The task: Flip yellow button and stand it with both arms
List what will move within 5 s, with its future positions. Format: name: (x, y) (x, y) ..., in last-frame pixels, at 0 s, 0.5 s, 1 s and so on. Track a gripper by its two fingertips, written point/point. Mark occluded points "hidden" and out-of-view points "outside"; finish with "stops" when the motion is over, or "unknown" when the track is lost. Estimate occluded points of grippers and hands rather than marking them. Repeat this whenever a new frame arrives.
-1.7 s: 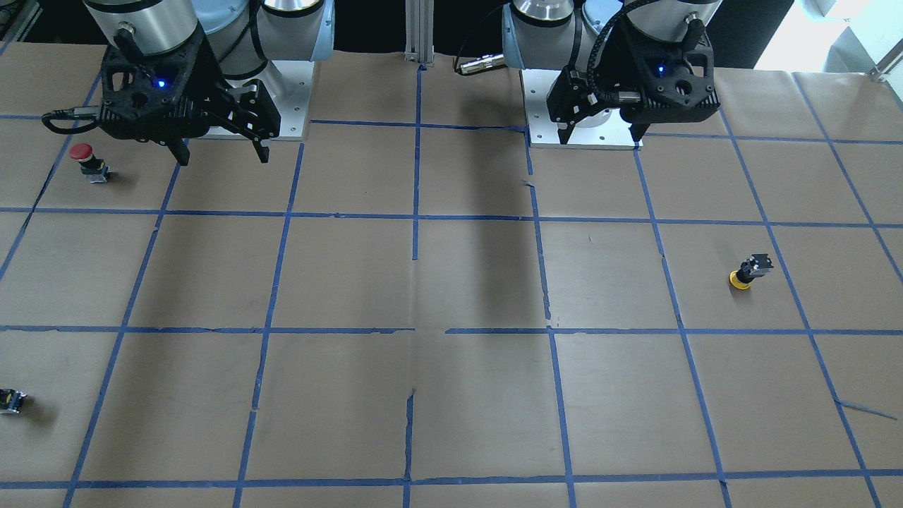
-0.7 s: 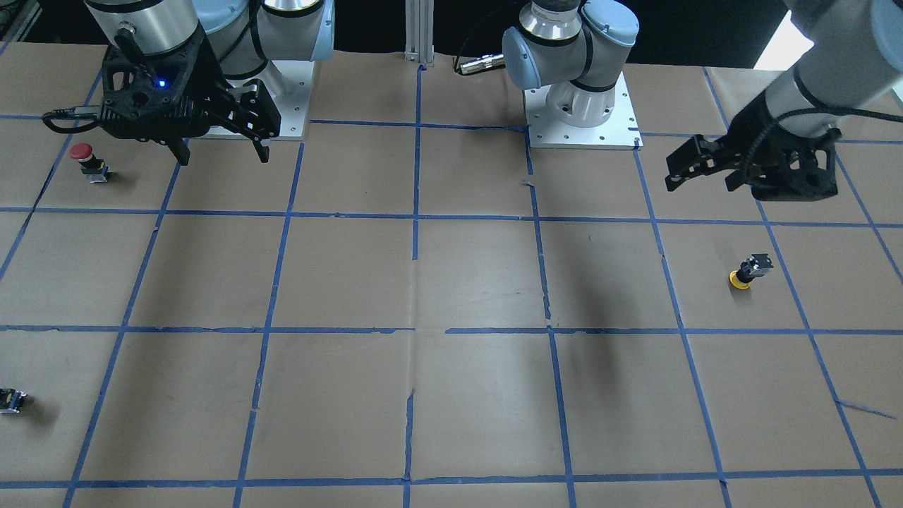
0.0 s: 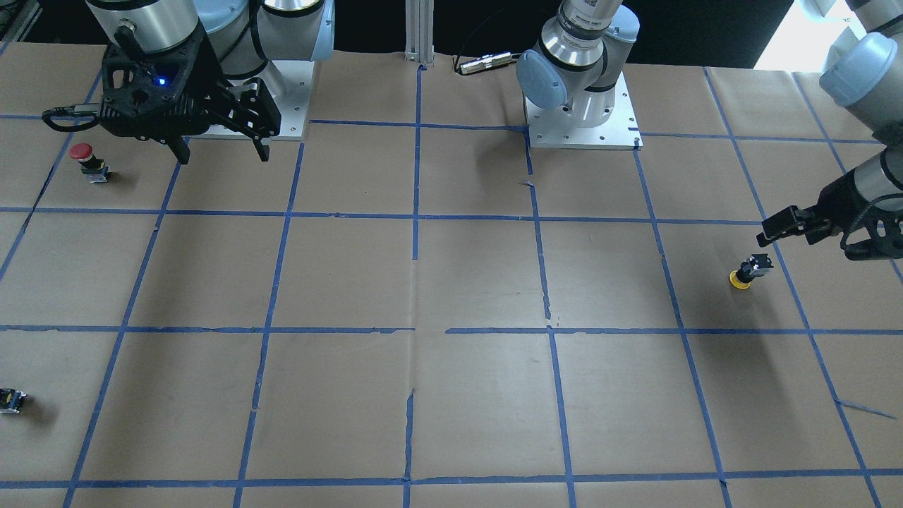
yellow push button: (749, 271) (749, 271) (747, 270) (744, 269) (740, 267) (673, 244) (581, 213) (489, 181) (444, 144) (407, 107) (385, 86)
robot's left gripper: (804, 239)/(759, 241) (792, 262)/(749, 262) (777, 268)/(740, 267) (764, 269)/(738, 269) (761, 267)/(742, 266) (705, 238)/(687, 233) (598, 227)/(583, 214) (498, 189)/(487, 166) (430, 138)/(424, 107) (406, 111)/(406, 78) (389, 93)/(390, 59)
robot's right gripper: (262, 157)/(190, 159) (260, 156)/(187, 159) (257, 157)/(184, 159) (255, 157)/(182, 159) (256, 157)/(182, 159) (255, 157)/(182, 159) (247, 158)/(173, 159) (233, 149)/(166, 152) (233, 128)/(194, 137) (243, 85)/(236, 103) (274, 32)/(279, 50)

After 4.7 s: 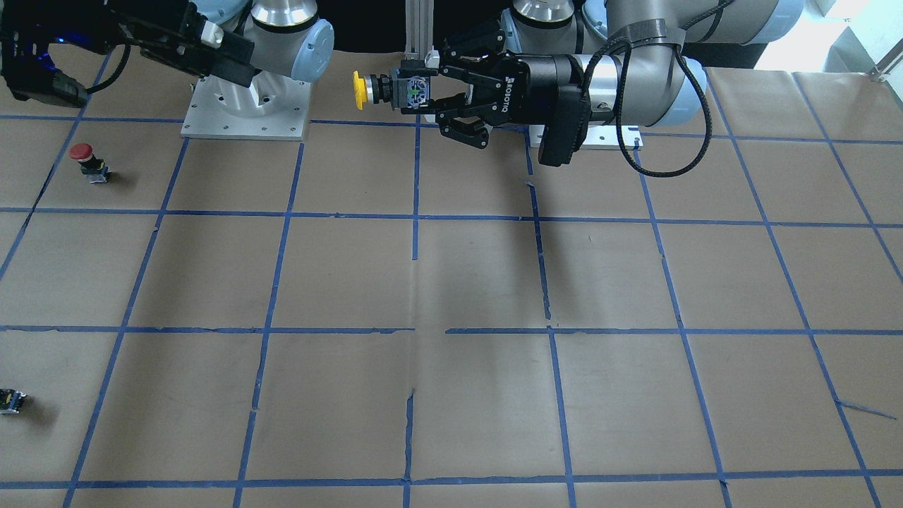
yellow push button: (391, 90) (381, 82) (372, 74) (364, 68) (363, 66) (361, 65) (336, 79) (306, 95) (277, 111) (218, 151) (159, 191)
robot's left gripper: (398, 102)/(398, 69) (383, 86)/(384, 51) (376, 82)/(377, 47) (370, 81)/(371, 46) (368, 79)/(370, 43) (368, 78)/(370, 42) (377, 94)/(382, 16) (406, 115)/(397, 46) (473, 174)/(439, 135) (570, 204)/(519, 190) (645, 208)/(585, 209)
robot's right gripper: (254, 55)/(255, 76) (282, 31)/(288, 44) (308, 46)/(309, 49) (335, 57)/(329, 60) (342, 68)/(336, 70) (347, 67)/(343, 65) (346, 66)/(342, 64) (316, 95)/(308, 95) (276, 109)/(257, 114) (235, 145)/(210, 157) (172, 187)/(148, 202)

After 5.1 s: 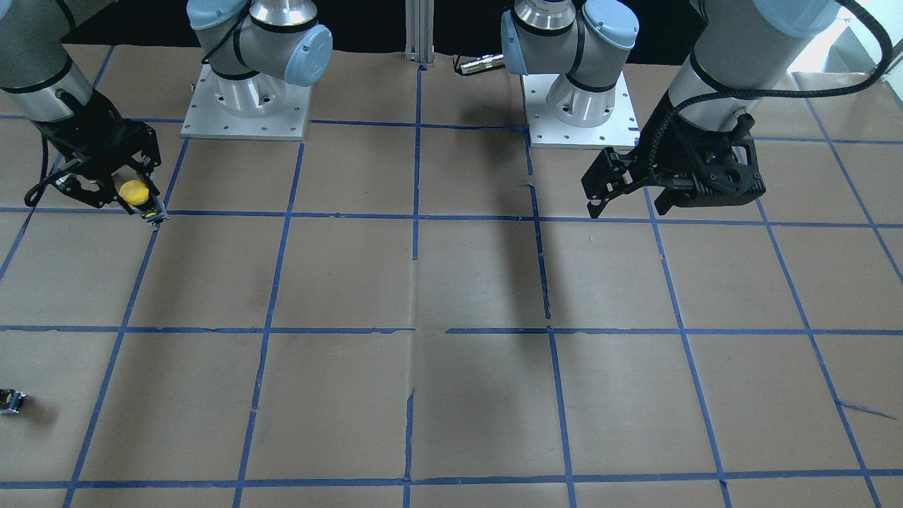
yellow push button: (142, 202) (102, 225) (62, 249) (50, 256) stops
robot's left gripper: (654, 210)/(593, 212) (636, 200)/(569, 199) (655, 203)/(588, 202) stops
robot's right gripper: (153, 194)/(132, 211) (89, 219)/(73, 237) (58, 239)/(50, 256) (54, 243)/(47, 260) (35, 223)/(12, 263) (6, 189)/outside (36, 177)/outside (150, 146)/(93, 196) (198, 140)/(132, 176) (243, 153)/(169, 164) (255, 180)/(181, 180)

